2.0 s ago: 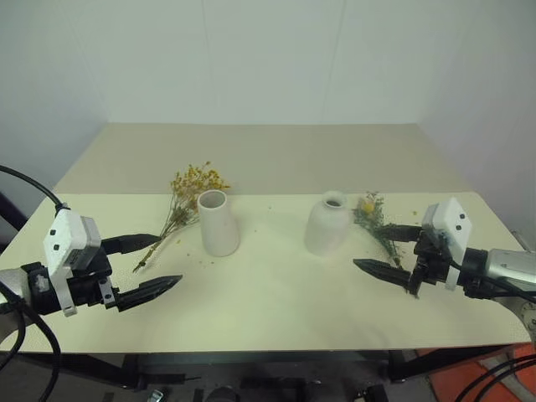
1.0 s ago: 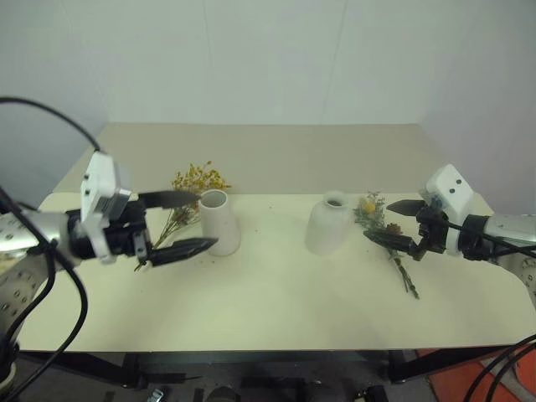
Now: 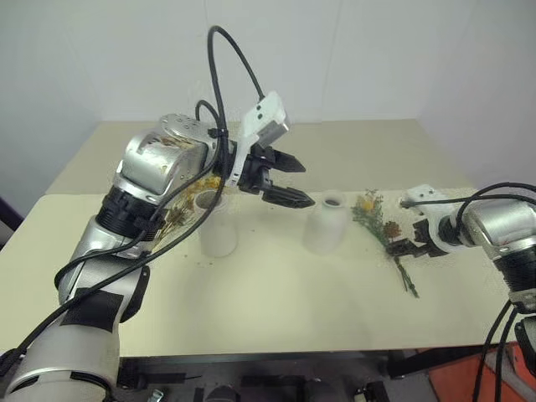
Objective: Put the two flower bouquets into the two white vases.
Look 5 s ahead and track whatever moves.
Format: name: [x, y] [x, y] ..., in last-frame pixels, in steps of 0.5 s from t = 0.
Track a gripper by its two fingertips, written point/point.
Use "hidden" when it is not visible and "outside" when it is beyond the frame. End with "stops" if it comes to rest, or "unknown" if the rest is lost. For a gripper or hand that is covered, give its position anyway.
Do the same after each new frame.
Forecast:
green bouquet with pine cone: [382, 234] [378, 231] [380, 204] [383, 170] [374, 64] [353, 77] [335, 112] [318, 148] [316, 154] stops
left gripper: [307, 170]/[316, 203] [311, 174]/[320, 208] [307, 174]/[316, 208] [301, 174]/[311, 209] [286, 177]/[297, 209] [283, 178]/[296, 209] [282, 178]/[295, 209] [282, 178]/[293, 209] [247, 178]/[261, 209] [183, 180]/[204, 212] [119, 223]/[147, 243]
right gripper: [411, 227]/[385, 250] [399, 240]/[379, 263] [391, 223]/[381, 235] [388, 195]/[385, 199] [363, 120]/[357, 121] [340, 135]/[335, 136] [345, 147]/[328, 153] [350, 160]/[321, 171] [342, 168]/[314, 186] [284, 181]/[267, 210] [267, 198]/[254, 231]

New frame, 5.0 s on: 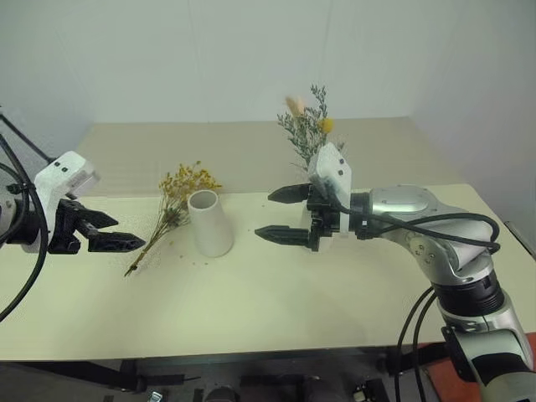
yellow flower bouquet: [175, 209] [175, 209] [175, 209] [176, 209] [171, 197] [141, 133] [176, 78] [198, 71] [166, 65] [173, 89] [179, 101]
left gripper: [119, 223]/[147, 243] [126, 232]/[155, 246] [148, 237]/[162, 252] [156, 241]/[164, 251] [153, 233]/[156, 237] [137, 185]/[138, 189] [178, 140]/[180, 143] [204, 137]/[206, 140] [196, 129]/[199, 131] [204, 149]/[208, 152] [206, 158]/[209, 161]
right gripper: [267, 198]/[254, 231] [256, 203]/[243, 240] [260, 213]/[250, 251] [263, 220]/[254, 257] [263, 221]/[252, 257] [257, 214]/[241, 248] [261, 209]/[241, 236] stops

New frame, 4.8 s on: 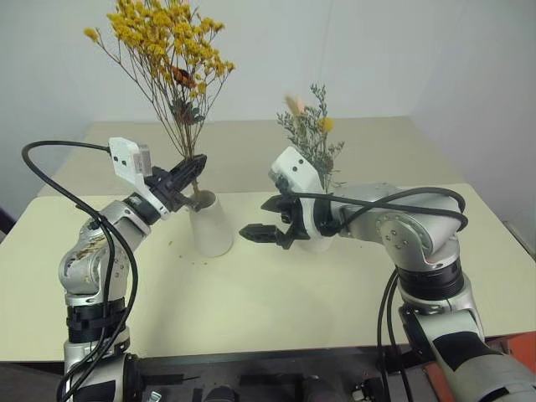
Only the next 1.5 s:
yellow flower bouquet: [177, 97] [183, 106] [200, 138] [193, 159]
left gripper: [204, 154]/[208, 157] [209, 164]/[212, 167] [188, 166]/[219, 179] [161, 179]/[194, 195]

